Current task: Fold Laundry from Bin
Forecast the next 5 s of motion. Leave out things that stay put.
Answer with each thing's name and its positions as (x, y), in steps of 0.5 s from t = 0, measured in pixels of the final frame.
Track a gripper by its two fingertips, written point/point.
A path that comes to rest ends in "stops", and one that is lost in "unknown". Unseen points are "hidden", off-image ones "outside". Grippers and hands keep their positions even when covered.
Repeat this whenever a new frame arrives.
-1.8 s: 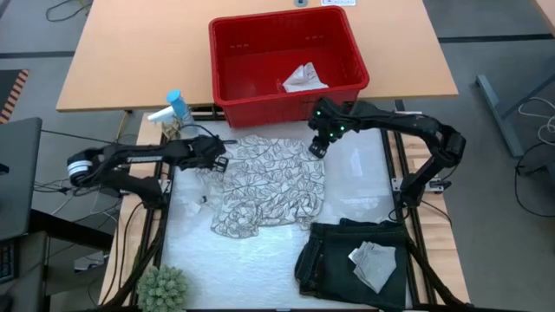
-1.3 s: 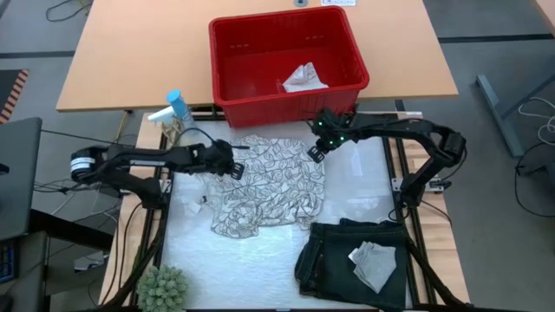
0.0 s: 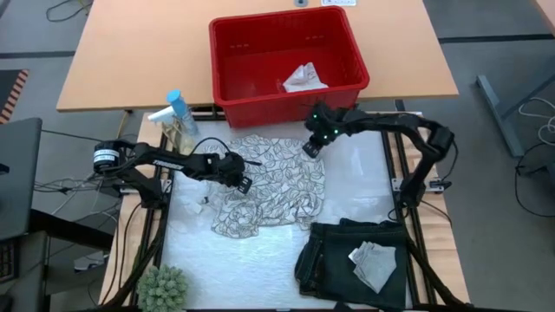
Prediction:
robot's right gripper: (307, 147)/(308, 146) (305, 157)/(311, 152) (311, 145)/(312, 145) (313, 157)/(317, 153) (315, 158)/(316, 157) (329, 143)/(330, 142) (336, 145)/(343, 139) (335, 157)/(340, 154) (334, 165)/(334, 165) (343, 166)/(343, 166) (351, 142)/(353, 141)

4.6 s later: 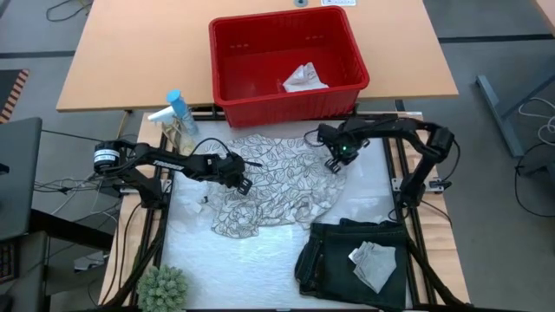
robot's left gripper: (240, 180)/(240, 180) (244, 178)/(244, 178) (247, 201)/(247, 201) (242, 227)/(242, 227) (235, 232)/(235, 232) (230, 228)/(230, 228) (231, 225)/(231, 225) (232, 224)/(232, 224) (231, 208)/(231, 208) (237, 211)/(237, 211) (233, 239)/(233, 242)
robot's right gripper: (347, 162)/(347, 162) (344, 144)/(345, 143) (324, 188)/(324, 188) (327, 207)/(327, 207) (341, 198)/(341, 198) (341, 171)/(341, 171) (323, 193)/(323, 193) (333, 199)/(333, 199) (335, 177)/(336, 176) (316, 190)/(316, 190) (316, 199)/(318, 196)

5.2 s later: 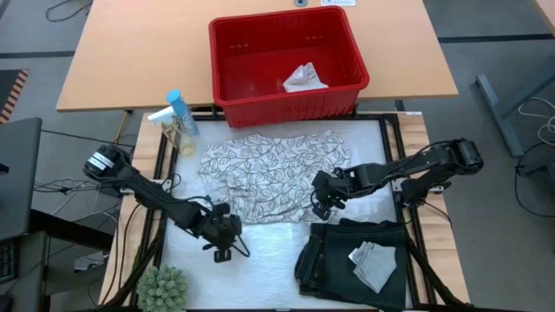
robot's left gripper: (236, 234)/(236, 241) (240, 220)/(242, 230) (237, 218)/(238, 228) (237, 219)/(237, 220) stops
robot's right gripper: (316, 199)/(318, 195) (315, 196)/(318, 193) (316, 197)/(318, 193) (315, 205)/(317, 200) (307, 222)/(307, 217) (310, 234)/(311, 229) (317, 227)/(317, 222) (313, 232)/(314, 221) (306, 226)/(309, 216) stops

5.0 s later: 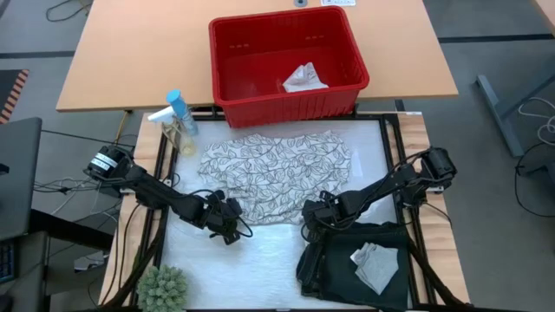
dark folded jeans: (356, 263) (356, 263) (356, 263) (356, 263) (349, 255) (346, 253) (345, 256) (349, 259) (353, 262) (350, 261) (337, 250)
small gray folded cloth: (376, 265) (376, 265) (376, 265) (376, 265) (369, 258) (367, 257) (366, 259) (370, 261) (374, 266) (370, 264) (357, 253)
robot's left gripper: (238, 216)/(238, 216) (238, 216)/(238, 216) (238, 222)/(238, 222) (240, 224)/(240, 224) (229, 213)/(229, 213) (229, 208)/(229, 208) (226, 207)/(226, 207) stops
robot's right gripper: (309, 226)/(312, 216) (310, 230)/(313, 223) (313, 225)/(313, 225) (312, 226)/(312, 226) (313, 211)/(313, 211) (316, 228)/(316, 228) (308, 219)/(308, 218) (314, 230)/(314, 230) (297, 215)/(297, 214) (315, 229)/(315, 228) (303, 209)/(303, 209)

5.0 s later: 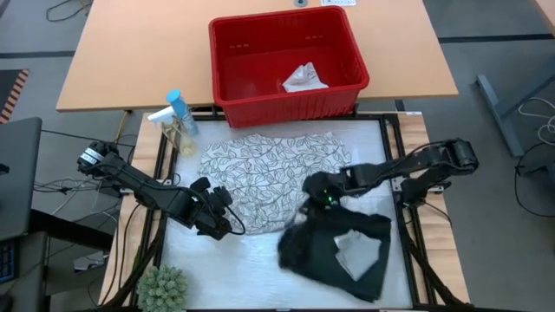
dark folded jeans: (337, 250) (355, 265) (333, 237) (334, 243) (335, 249) (336, 253) (349, 263) (357, 270) stops
small gray folded cloth: (357, 253) (376, 277) (349, 246) (352, 250) (354, 255) (356, 258) (368, 272) (381, 279) stops
robot's right gripper: (303, 209)/(303, 209) (325, 227)/(325, 227) (308, 199)/(308, 199) (311, 210)/(311, 210) (302, 207)/(304, 197) (307, 229)/(307, 225) (323, 252)/(323, 252) (344, 261)/(344, 259) (321, 250)/(321, 250) (310, 220)/(309, 215) (315, 226)/(314, 218)

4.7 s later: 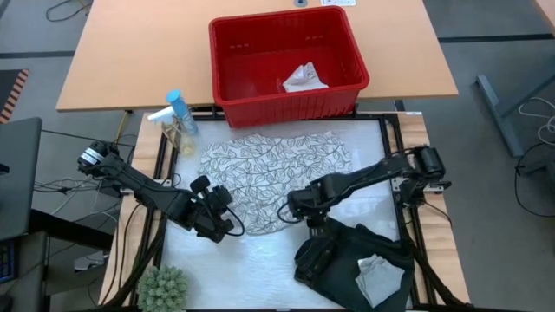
white leaf-patterned garment: (272, 181) (272, 180) (271, 178) (271, 172) (274, 171) (277, 170) (279, 169) stops
robot's left gripper: (228, 200)/(228, 200) (225, 205)/(225, 205) (232, 198)/(232, 198) (219, 192)/(219, 192) (214, 197)/(214, 197) (216, 170)/(216, 170) (215, 154)/(215, 154) (217, 149)/(217, 149) (214, 148)/(214, 148) (214, 153)/(220, 156) (249, 183)/(251, 189)
robot's right gripper: (310, 225)/(309, 218) (315, 221)/(315, 220) (325, 200)/(325, 200) (343, 205)/(343, 204) (342, 206)/(342, 206) (333, 165)/(333, 165) (330, 144)/(330, 144) (325, 141)/(325, 141) (321, 141)/(322, 137) (318, 157)/(318, 150) (317, 189)/(313, 180)

